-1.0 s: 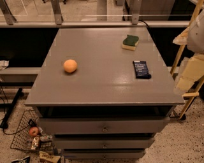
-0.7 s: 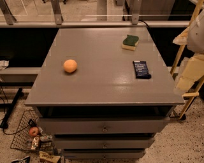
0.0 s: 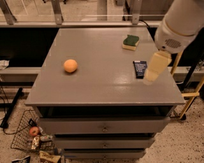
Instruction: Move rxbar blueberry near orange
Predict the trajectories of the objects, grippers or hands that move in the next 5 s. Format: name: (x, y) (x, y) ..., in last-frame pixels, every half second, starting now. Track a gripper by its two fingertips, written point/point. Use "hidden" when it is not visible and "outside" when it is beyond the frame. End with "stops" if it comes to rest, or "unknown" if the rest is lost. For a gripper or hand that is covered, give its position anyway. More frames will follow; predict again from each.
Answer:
dark blue rxbar blueberry snack bar: (142, 70) (142, 70) (142, 70) (142, 70) (142, 70) (142, 70) (142, 70) (143, 69) (145, 68) (135, 64) (125, 61)
robot gripper with beige fingers: (147, 82)/(159, 42) (132, 76)/(155, 48) (127, 69)/(159, 56) (124, 66)/(161, 61) (121, 66)/(160, 64) (124, 68)/(160, 67) (129, 70)/(159, 69) (134, 70)/(156, 68) (139, 69)/(153, 67) (130, 65)/(142, 63) (120, 62)/(132, 59)

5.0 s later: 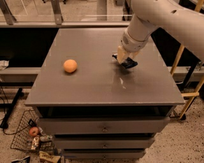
dark blue rxbar blueberry snack bar: (125, 61) (114, 63) (103, 65) (94, 67) (91, 68) (90, 68) (89, 68) (88, 72) stops
robot gripper with beige fingers: (120, 62)/(132, 59) (110, 65)/(119, 61) (99, 68)/(107, 63) (91, 71)/(97, 65) (88, 72)/(92, 65) (87, 72)/(92, 66) (86, 73)/(91, 66) (84, 77)/(92, 64) (79, 81)/(94, 59) (86, 80)/(102, 56) (101, 78)/(119, 50)

